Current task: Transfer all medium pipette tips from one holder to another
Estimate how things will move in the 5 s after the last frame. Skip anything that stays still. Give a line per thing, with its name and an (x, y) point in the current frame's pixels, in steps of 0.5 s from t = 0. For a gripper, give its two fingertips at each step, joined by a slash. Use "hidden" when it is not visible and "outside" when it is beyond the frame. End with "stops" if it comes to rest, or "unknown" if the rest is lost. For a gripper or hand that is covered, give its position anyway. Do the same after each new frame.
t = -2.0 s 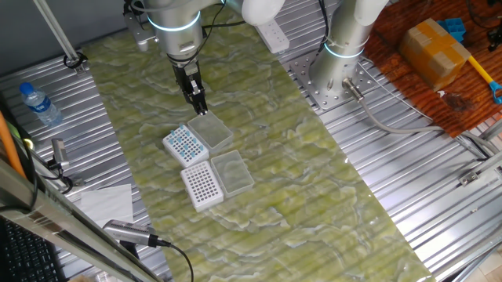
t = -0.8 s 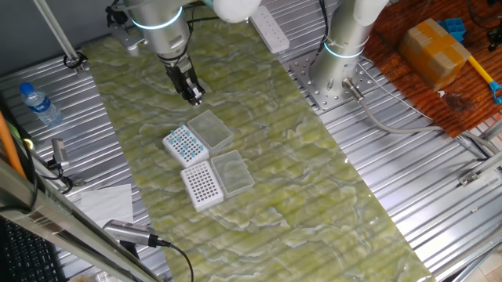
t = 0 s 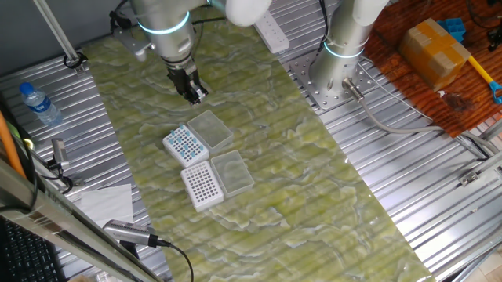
blue pipette tip: (185, 132) (185, 132) (185, 132) (185, 132) (186, 130) (187, 125) (188, 120) (189, 118) (190, 120) (190, 121) (195, 129)
gripper: (194, 104)/(194, 104) (189, 110)/(189, 110) (183, 120)/(178, 117) (183, 123)/(178, 119) (183, 126)/(178, 123) (184, 128)/(179, 125) (181, 121)/(180, 120) (186, 114)/(184, 113) (185, 117)/(184, 116) (185, 117)/(184, 116) (191, 123)/(189, 122)

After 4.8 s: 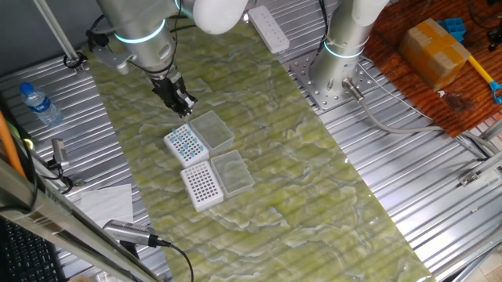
blue pipette tip: (190, 121) (203, 141) (214, 159) (215, 164) (216, 170) (219, 175) (220, 180) (220, 184) stops
gripper: (186, 117)/(184, 116) (201, 139)/(199, 139) (211, 157)/(209, 156) (211, 160)/(210, 158) (213, 164)/(212, 163) (214, 171)/(213, 170) (216, 177)/(215, 175) (217, 179)/(215, 178) stops

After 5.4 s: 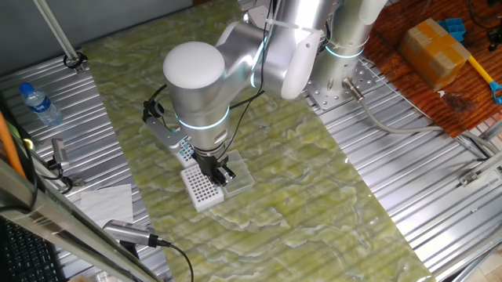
gripper: (217, 183)/(216, 182) (218, 183)/(216, 182) (219, 171)/(210, 166) (216, 146)/(204, 140) (211, 146)/(204, 143) (208, 146)/(202, 144) (206, 148)/(200, 145) (205, 148)/(199, 145) (205, 147)/(199, 145) (201, 146)/(200, 146) (206, 145)/(205, 144)

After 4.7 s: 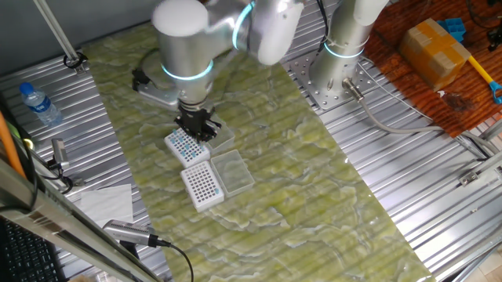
blue pipette tip: (203, 144) (211, 152) (213, 161) (215, 170) (217, 179) (217, 179) (217, 180) (217, 181) (216, 183) stops
gripper: (202, 143)/(200, 143) (210, 150)/(208, 149) (218, 165)/(217, 164) (214, 172)/(213, 171) (213, 174)/(211, 173) (213, 174)/(211, 173) (213, 175)/(211, 174) (212, 176)/(211, 175) (212, 177)/(211, 176) (214, 178)/(209, 175) (207, 163)/(201, 161)

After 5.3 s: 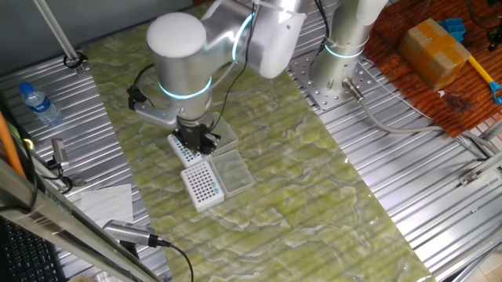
blue pipette tip: (194, 154) (194, 154) (194, 154) (194, 154) (194, 152) (198, 159) (201, 165) (205, 168) (207, 171) stops
gripper: (203, 154)/(196, 152) (198, 151)/(192, 149) (198, 154)/(192, 152) (198, 156)/(192, 154) (192, 149)/(190, 148) (193, 148)/(191, 147) (199, 161)/(197, 160) (204, 165)/(202, 164) (206, 167)/(204, 166) stops

